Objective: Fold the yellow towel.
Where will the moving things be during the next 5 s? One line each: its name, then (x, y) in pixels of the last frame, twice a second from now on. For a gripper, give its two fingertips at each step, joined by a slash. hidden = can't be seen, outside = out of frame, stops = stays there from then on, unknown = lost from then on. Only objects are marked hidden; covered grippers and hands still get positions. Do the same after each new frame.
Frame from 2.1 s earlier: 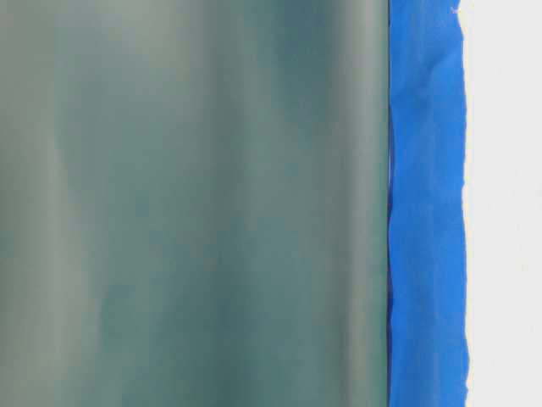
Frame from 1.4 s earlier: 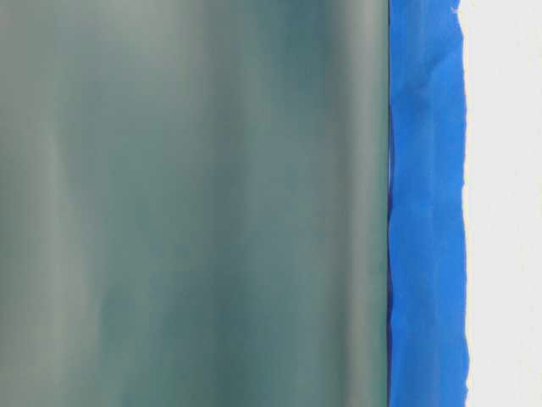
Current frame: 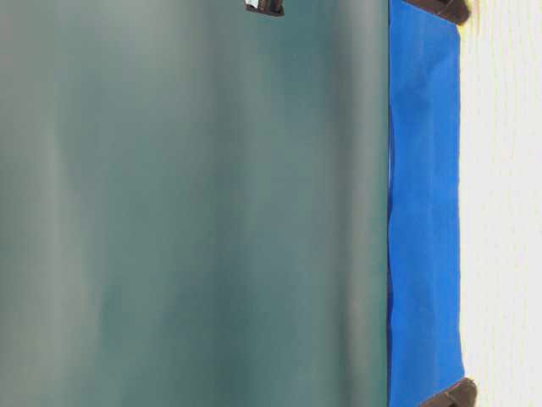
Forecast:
yellow checked towel: (503, 203) (495, 200) (481, 203) (475, 200) (503, 174) (538, 203) (539, 203) (539, 203) (539, 203) (539, 203) (538, 196)
left gripper: (471, 381)/(476, 389) (461, 391)/(467, 399) (422, 388)/(428, 396) (418, 401)/(425, 405) outside outside outside outside outside outside outside
right gripper: (462, 24)/(469, 15) (434, 32)/(442, 24) (415, 32)/(423, 24) (389, 22)/(398, 15) outside outside outside outside outside outside outside

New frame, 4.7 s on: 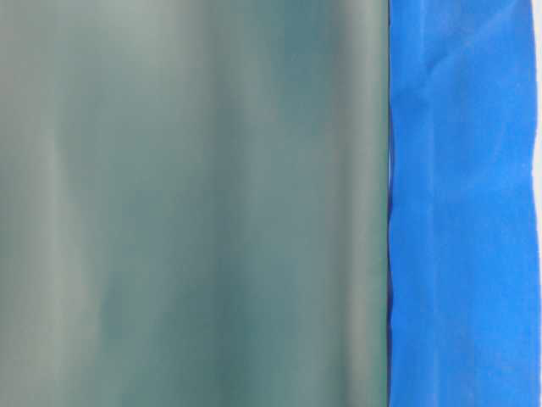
yellow checked towel: (539, 203) (537, 191) (500, 195) (443, 203) (440, 208) (423, 208) (439, 110) (441, 68) (455, 51) (468, 56) (459, 131)
left gripper: outside outside outside outside outside (347, 262)/(357, 274) (408, 54)/(417, 66) (390, 0)/(402, 3) (440, 0)/(453, 0) (505, 10)/(518, 13) (532, 63)/(540, 78)
right gripper: outside outside outside outside (327, 3)/(334, 0) (317, 74)/(324, 68) (303, 126)/(310, 117) (321, 130)/(327, 121) (337, 111)/(342, 103) (348, 109)/(353, 101) (348, 178)/(355, 170)

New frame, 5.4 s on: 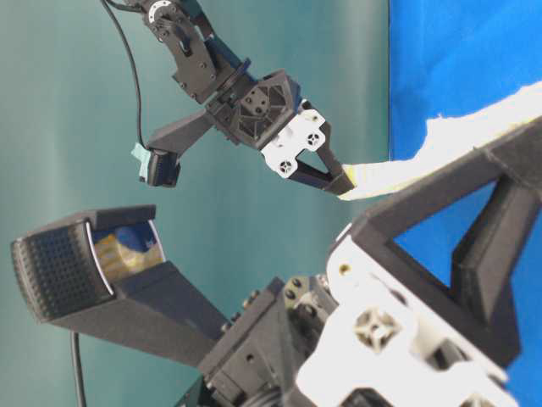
yellow checked towel: (466, 148) (474, 166) (482, 185) (485, 192) (485, 192) (485, 192) (484, 192) (482, 192) (479, 191) (468, 189) (460, 186)
left gripper: (540, 114)/(540, 131) (447, 180)/(454, 199) (352, 247)/(367, 267) (331, 269)/(347, 286) (357, 263)/(369, 275) (388, 255)/(397, 261) (410, 250)/(417, 256) (419, 252)/(425, 257) (422, 252)/(428, 258) (400, 250)/(407, 257) (393, 252)/(401, 260)
right gripper: (346, 193)/(354, 185) (324, 159)/(332, 151) (302, 124)/(311, 117) (308, 116)/(317, 110) (334, 126)/(342, 119) (372, 141)/(380, 134) (405, 150)/(413, 144) (417, 151)/(424, 144) (423, 149)/(429, 142) (404, 139)/(411, 131) (392, 124)/(400, 116)

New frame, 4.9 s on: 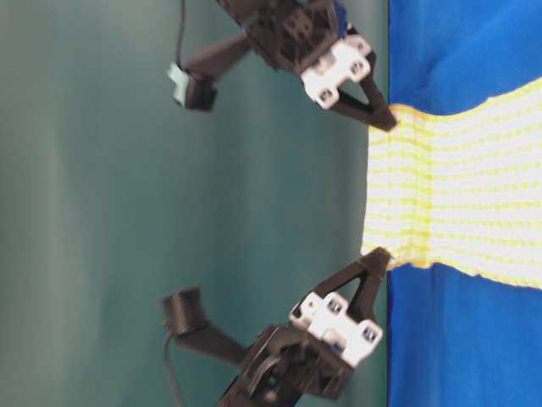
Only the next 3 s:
yellow checked towel: (459, 187) (464, 182) (502, 182) (517, 183) stops
left gripper: (383, 248)/(390, 256) (434, 265)/(445, 276) (512, 289)/(515, 302) (540, 294)/(540, 310) (535, 292)/(536, 315) (423, 373)/(445, 405) outside
right gripper: (389, 131)/(396, 123) (405, 96)/(413, 87) (503, 79)/(506, 67) (540, 73)/(540, 57) (533, 75)/(534, 53) (388, 30)/(404, 17) outside

